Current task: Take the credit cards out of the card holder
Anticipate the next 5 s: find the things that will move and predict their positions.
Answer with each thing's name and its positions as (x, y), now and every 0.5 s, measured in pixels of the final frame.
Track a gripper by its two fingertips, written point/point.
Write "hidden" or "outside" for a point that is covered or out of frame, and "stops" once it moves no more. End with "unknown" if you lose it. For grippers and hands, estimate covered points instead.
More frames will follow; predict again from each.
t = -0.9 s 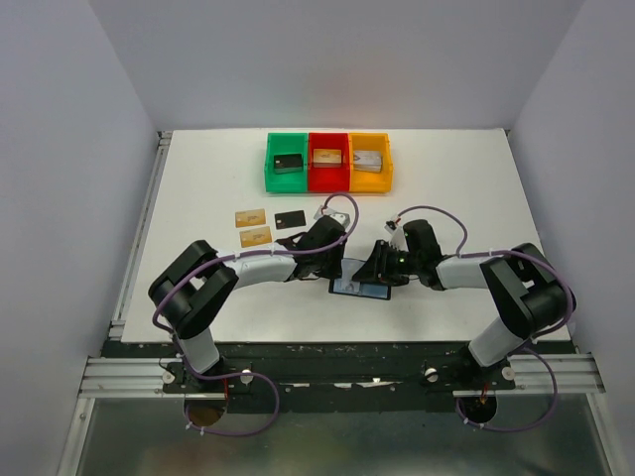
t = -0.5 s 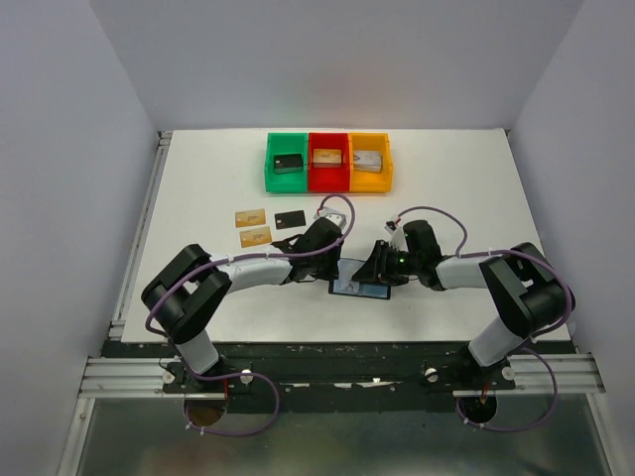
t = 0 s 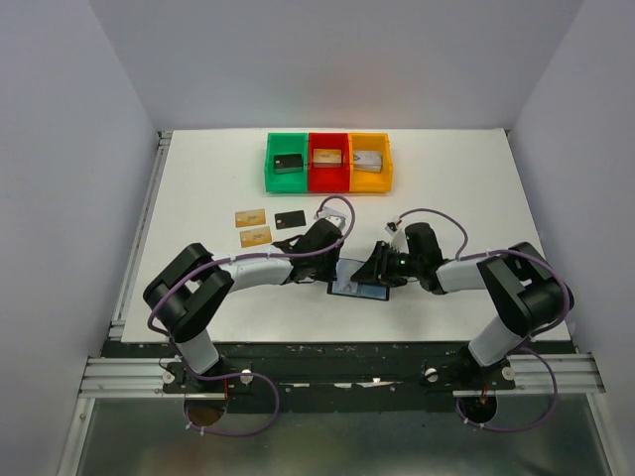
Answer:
silver credit card: (349, 277) (348, 275) (351, 276) (353, 276) (357, 276) (359, 276) (362, 276) (364, 276) (367, 275) (373, 273) (387, 261)
robot's left gripper: (336, 275)/(336, 275) (337, 275)/(337, 275) (340, 276)/(340, 276) (341, 276)/(341, 276) (341, 277)/(341, 277) (341, 276)/(341, 276) (341, 276)/(341, 276) (341, 276)/(341, 276) (341, 276)/(341, 276) (341, 276)/(341, 276) (333, 269)/(351, 272)
robot's right gripper: (351, 278)/(356, 280) (348, 275)/(352, 277) (346, 277)/(350, 280) (347, 278)/(351, 280) (351, 279)/(355, 281) (354, 280)/(358, 282) (358, 280)/(361, 280) (362, 279)/(363, 279) (366, 277)/(366, 277) (374, 276)/(374, 276) (388, 266)/(388, 266)

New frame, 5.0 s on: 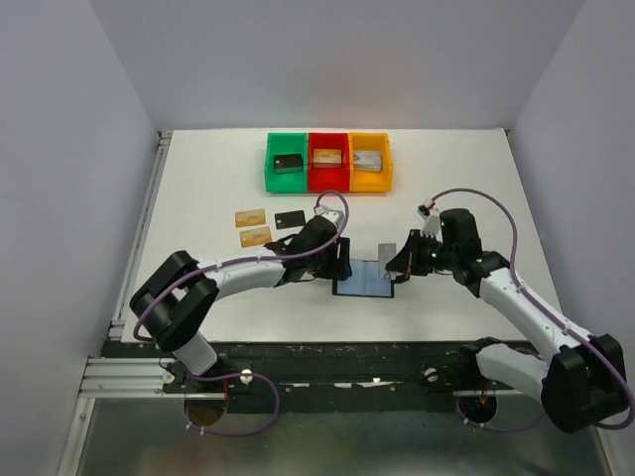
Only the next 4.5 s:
silver credit card: (387, 261) (367, 274) (366, 286) (365, 297) (362, 300) (343, 267) (323, 230) (323, 233) (329, 237) (330, 240)
robot's left gripper: (333, 269)/(351, 272) (334, 229)/(346, 238) (347, 265)/(346, 278) (351, 284)/(351, 290) (355, 292)/(355, 292) (324, 241)/(324, 241) (314, 220)/(314, 220) (316, 228)/(316, 228) (321, 235)/(322, 234) (298, 234)/(310, 229)
robot's right gripper: (388, 266)/(388, 266) (372, 278)/(372, 278) (366, 300)/(366, 300) (367, 305)/(367, 305) (366, 307)/(366, 307) (384, 271)/(398, 261) (386, 276)/(401, 270) stops

